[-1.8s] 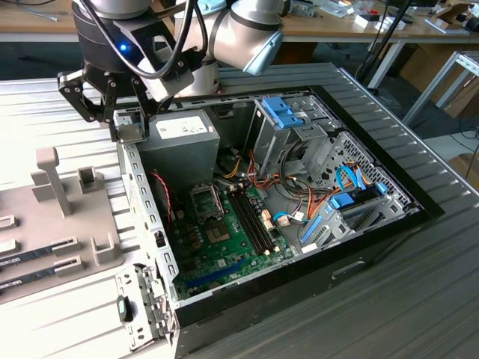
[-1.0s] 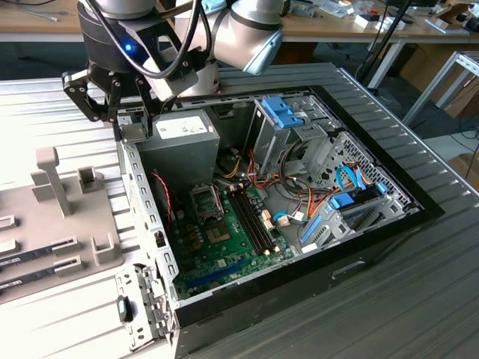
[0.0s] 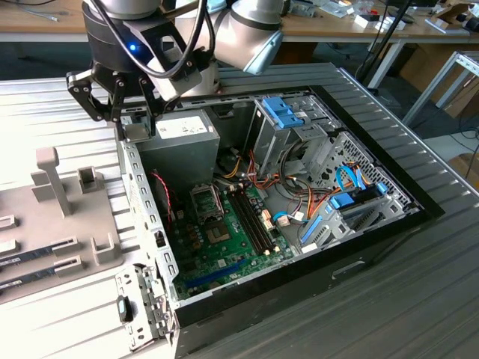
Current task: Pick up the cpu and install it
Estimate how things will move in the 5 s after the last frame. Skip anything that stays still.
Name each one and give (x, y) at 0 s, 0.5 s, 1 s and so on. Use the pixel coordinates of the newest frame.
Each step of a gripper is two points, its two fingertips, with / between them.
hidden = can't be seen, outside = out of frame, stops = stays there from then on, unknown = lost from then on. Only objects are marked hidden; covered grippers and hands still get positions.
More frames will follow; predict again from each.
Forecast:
silver square CPU chip: (137, 132) (139, 132) (141, 132) (143, 132) (144, 132) (146, 131) (148, 131) (150, 131) (152, 131) (154, 130) (157, 130)
gripper: (148, 131)/(121, 135) (150, 131)/(123, 135) (152, 131)/(125, 135) (154, 130)/(127, 134) (155, 130)/(129, 134) (157, 130)/(131, 134) (159, 130)/(133, 134) (161, 130)/(135, 134) (163, 130)/(137, 134) (165, 130)/(139, 133) (167, 129)/(141, 133)

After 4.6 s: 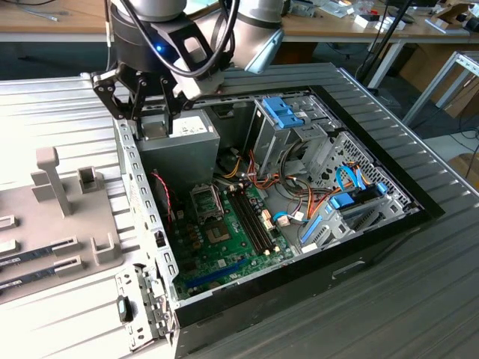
silver square CPU chip: (155, 130) (157, 130) (159, 130) (161, 130) (163, 129) (165, 129) (168, 129) (172, 129) (174, 128) (177, 128) (179, 128)
gripper: (165, 130)/(139, 133) (167, 129)/(141, 133) (170, 129)/(144, 133) (172, 129)/(146, 133) (173, 129)/(148, 133) (176, 129)/(150, 132) (180, 128)/(155, 132) (182, 128)/(157, 132) (184, 128)/(160, 132) (187, 128)/(162, 131) (189, 128)/(165, 131)

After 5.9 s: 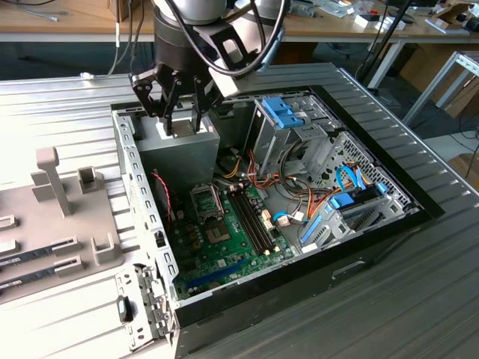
silver square CPU chip: (183, 128) (186, 127) (188, 127) (191, 127) (193, 127) (195, 126) (197, 126) (199, 126) (201, 126) (204, 126) (205, 126)
gripper: (193, 127)/(169, 131) (195, 127)/(171, 131) (197, 127)/(174, 130) (200, 127)/(176, 130) (202, 126)/(179, 130) (204, 126)/(181, 130) (206, 126)/(183, 130) (209, 126)/(186, 129) (210, 126)/(188, 129) (212, 126)/(190, 129) (214, 125)/(192, 129)

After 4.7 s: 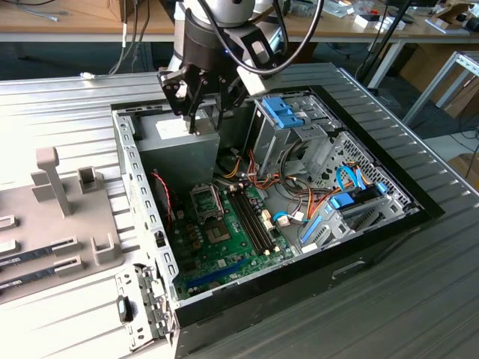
silver square CPU chip: (204, 126) (206, 126) (208, 126) (210, 126) (212, 128) (216, 131) (222, 136) (225, 137) (228, 138) (230, 139) (233, 140)
gripper: (213, 125)/(191, 129) (215, 125)/(193, 129) (217, 125)/(194, 129) (219, 125)/(196, 128) (220, 126)/(198, 129) (223, 130)/(201, 133) (229, 135)/(207, 139) (233, 137)/(211, 141) (235, 138)/(213, 141) (238, 138)/(216, 142) (240, 139)/(218, 143)

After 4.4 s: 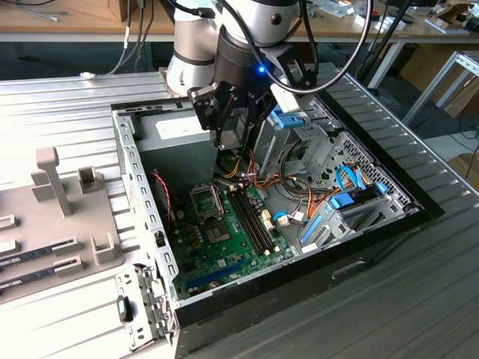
silver square CPU chip: (230, 139) (232, 140) (234, 140) (237, 140) (239, 141) (242, 141) (244, 142) (246, 144) (250, 147) (253, 151) (255, 154)
gripper: (237, 138)/(216, 142) (240, 139)/(218, 143) (242, 139)/(220, 143) (244, 139)/(223, 143) (247, 139)/(226, 143) (249, 139)/(229, 143) (251, 140)/(230, 144) (253, 143)/(233, 147) (257, 146)/(237, 150) (260, 149)/(239, 153) (261, 152)/(241, 156)

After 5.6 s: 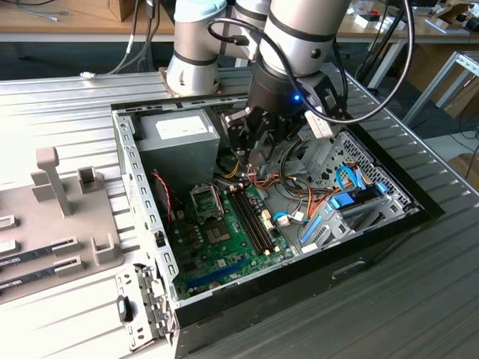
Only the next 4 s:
silver square CPU chip: (257, 158) (257, 158) (258, 158) (259, 159) (262, 166) (266, 174) stops
gripper: (263, 157)/(243, 161) (264, 157)/(244, 161) (264, 157)/(244, 161) (264, 157)/(244, 161) (267, 161)/(246, 165) (273, 171)/(252, 175) stops

